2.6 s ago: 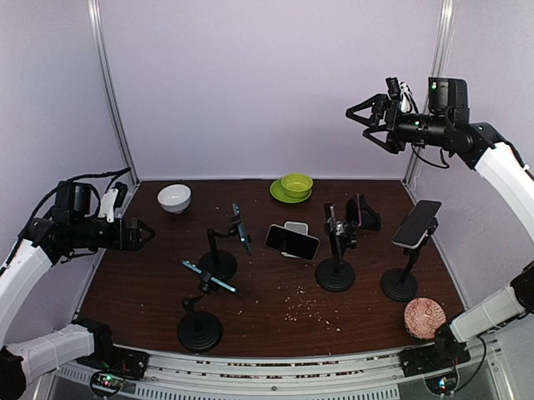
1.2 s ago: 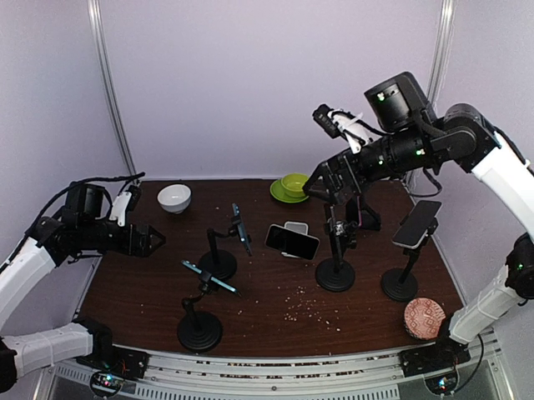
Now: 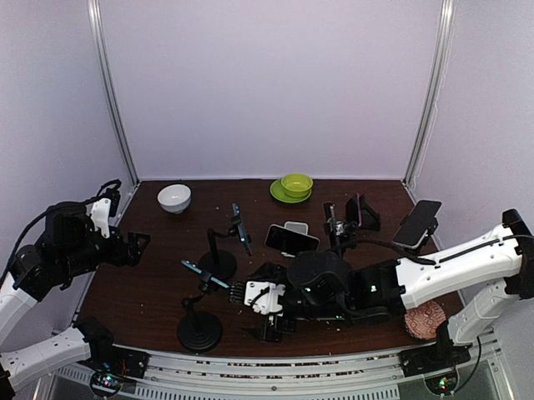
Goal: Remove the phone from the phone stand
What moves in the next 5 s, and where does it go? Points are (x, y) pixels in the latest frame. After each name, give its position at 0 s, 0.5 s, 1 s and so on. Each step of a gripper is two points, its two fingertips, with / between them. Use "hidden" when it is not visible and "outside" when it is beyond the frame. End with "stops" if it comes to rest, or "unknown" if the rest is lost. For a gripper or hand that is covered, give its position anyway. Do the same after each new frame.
teal-edged black phone: (209, 277) (209, 277) (209, 277) (209, 277) (207, 277) (215, 275) (224, 250) (229, 229) (224, 230) (227, 232) (243, 232)
black round-base phone stand: (199, 317) (199, 317) (199, 317) (199, 317) (199, 317) (209, 315) (208, 294) (197, 273) (187, 275) (186, 273) (197, 268)
robot's left gripper: (121, 231)/(150, 238) (120, 231)/(148, 238) (124, 232)/(151, 240) (124, 232)/(151, 240) (124, 232)/(151, 240) (120, 231)/(149, 238) (100, 228)/(133, 233) (95, 208)/(127, 212) (104, 215)/(129, 224) (110, 233)/(131, 237) (121, 238)/(138, 240)
robot's right gripper: (241, 327)/(248, 280) (233, 330)/(239, 285) (220, 304)/(231, 276) (228, 295)/(234, 281) (231, 290)/(233, 287) (240, 289)/(241, 285) (251, 260)/(253, 257) (251, 245)/(253, 242) (236, 250)/(240, 247) (241, 253)/(244, 251) (256, 246)/(259, 244)

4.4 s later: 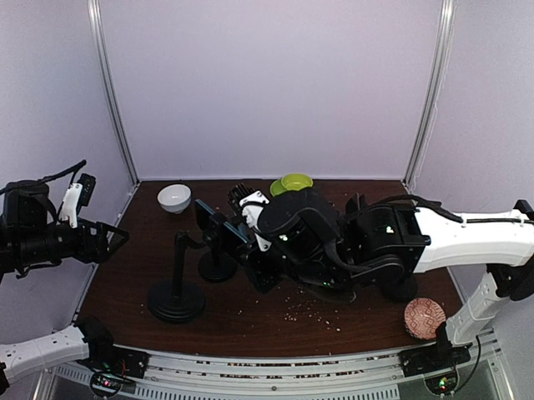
teal-edged black phone: (224, 231) (242, 235) (241, 230) (233, 235) (230, 233) (227, 231) (229, 230) (233, 230) (238, 230) (243, 230) (248, 231)
black round-base phone stand: (183, 273) (197, 272) (195, 266) (195, 274) (195, 273) (195, 272) (199, 271) (203, 271) (207, 272) (210, 272) (214, 272)
robot's left gripper: (107, 230)/(129, 235) (119, 238)/(138, 240) (138, 224)/(153, 228) (181, 223)/(197, 231) (203, 234)/(217, 242) (214, 236)/(227, 244) (217, 226)/(233, 235) (227, 236)/(236, 242) (226, 235)/(234, 240) (224, 232)/(231, 235) (229, 230)/(244, 239)
robot's right gripper: (239, 251)/(242, 249) (254, 252)/(258, 250) (257, 249)/(260, 247) (247, 252)/(251, 250) (243, 248)/(246, 246) (243, 245)/(246, 243) (244, 243)/(248, 241) (251, 245)/(255, 243) (252, 248)/(256, 246) (252, 244)/(256, 242) (260, 242)/(264, 240)

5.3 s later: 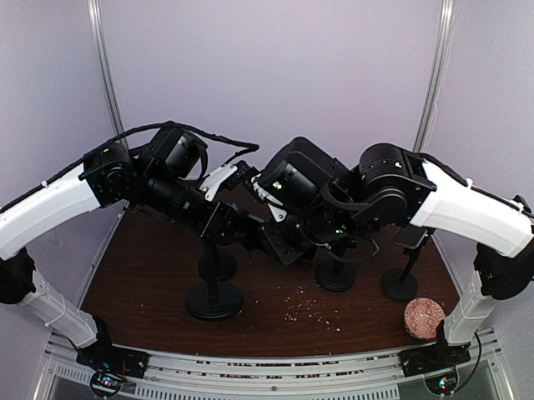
teal-edged black phone: (252, 231) (249, 226) (246, 221) (241, 220) (236, 221) (235, 225) (235, 225) (235, 226) (234, 227) stops
black round-base phone stand: (216, 272) (213, 266) (205, 258) (197, 257) (190, 258) (188, 262) stops
robot's left gripper: (239, 233)/(247, 238) (236, 228)/(241, 231) (226, 221)/(231, 222) (223, 216)/(229, 219) (213, 219)/(219, 223) (212, 223)/(218, 225) (210, 223)/(216, 226) (211, 224)/(217, 226) (209, 224)/(214, 225) stops
robot's right gripper: (264, 241)/(267, 238) (262, 236)/(265, 234) (258, 234)/(261, 232) (256, 229)/(259, 227) (248, 235)/(251, 233) (247, 237)/(250, 235) stops

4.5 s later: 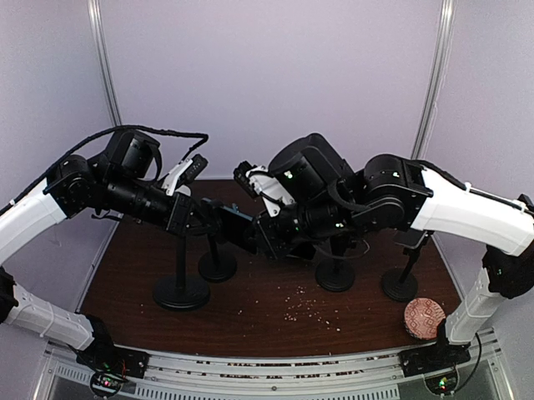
teal-edged black phone: (233, 227) (231, 228) (230, 229) (229, 229) (229, 229) (230, 229) (229, 232) (228, 235) (232, 238) stops
black round-base phone stand: (186, 263) (184, 263) (182, 262) (181, 261) (180, 260) (177, 256) (166, 250) (156, 247) (152, 247) (146, 244) (139, 242)
robot's left gripper: (208, 225)/(213, 226) (206, 225)/(211, 226) (202, 225)/(208, 227) (201, 225)/(207, 226) (200, 223)/(206, 225) (197, 222)/(203, 223) (172, 211)/(179, 212) (163, 210)/(170, 211) (158, 210)/(165, 211) (152, 209)/(159, 210) (144, 207)/(151, 208)
robot's right gripper: (246, 239)/(249, 237) (245, 239)/(248, 237) (243, 242)/(246, 240) (242, 241)/(245, 239) (241, 240)/(244, 238) (243, 241)/(246, 239) (248, 246)/(251, 244) (248, 246)/(251, 244) (253, 250)/(256, 248) stops

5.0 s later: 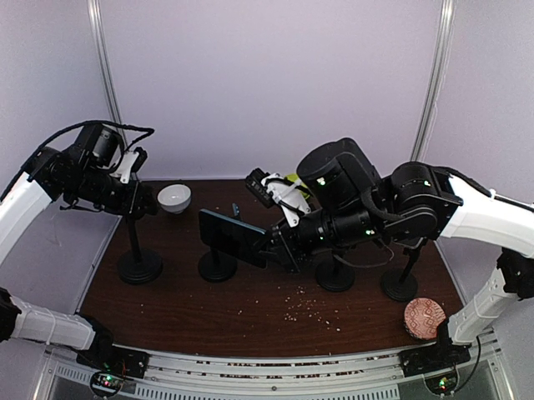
teal-edged black phone: (233, 238) (233, 238) (239, 237) (248, 235) (254, 235) (260, 233) (264, 232) (264, 232) (264, 232) (262, 232) (255, 244)
black round-base phone stand: (139, 242) (135, 239) (135, 224) (134, 209) (133, 201) (135, 206) (136, 218) (137, 229) stops
robot's left gripper: (143, 207)/(150, 208) (139, 205)/(145, 206) (134, 190)/(141, 190) (129, 176)/(135, 177) (125, 174)/(132, 173) (129, 173)/(135, 173) (130, 199)/(136, 198) (126, 205)/(134, 204) (107, 193)/(131, 189) (92, 208)/(117, 201) (86, 203)/(108, 200)
robot's right gripper: (255, 250)/(258, 247) (256, 249)/(258, 247) (256, 248)/(259, 246) (269, 246)/(272, 244) (277, 246)/(280, 244) (279, 245)/(282, 243) (287, 244)/(289, 242) (286, 244)/(289, 242) (287, 244)/(289, 242) (286, 244)/(288, 242) (283, 250)/(285, 247)

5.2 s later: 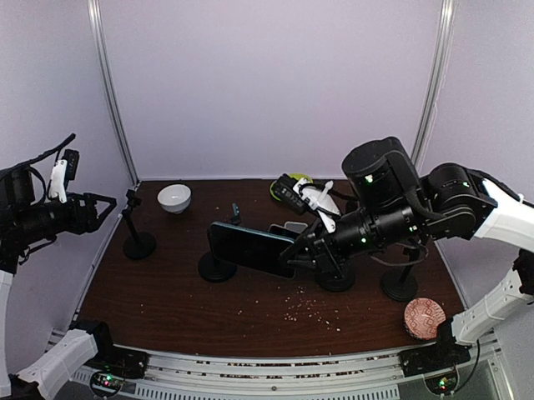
teal-edged black phone: (252, 250) (227, 297) (209, 306) (195, 304) (192, 303) (192, 304) (187, 292) (165, 273) (133, 263) (114, 269) (113, 281)
robot's left gripper: (97, 200)/(116, 202) (130, 221)/(135, 236) (158, 248)/(156, 270) (175, 270)/(170, 293) (180, 281)/(177, 291) (178, 294)/(178, 295) (179, 278)/(179, 280) (156, 262)/(157, 263) (127, 258)/(128, 258) (110, 261)/(112, 261) (111, 276)/(112, 276)
robot's right gripper: (281, 261)/(283, 258) (257, 306)/(258, 303) (237, 311)/(238, 308) (222, 308)/(223, 305) (219, 307)/(220, 304) (220, 306)/(222, 303) (225, 286)/(233, 273) (245, 275)/(270, 245) (263, 257)/(292, 232) (272, 255)/(302, 232) (279, 253)/(309, 231)

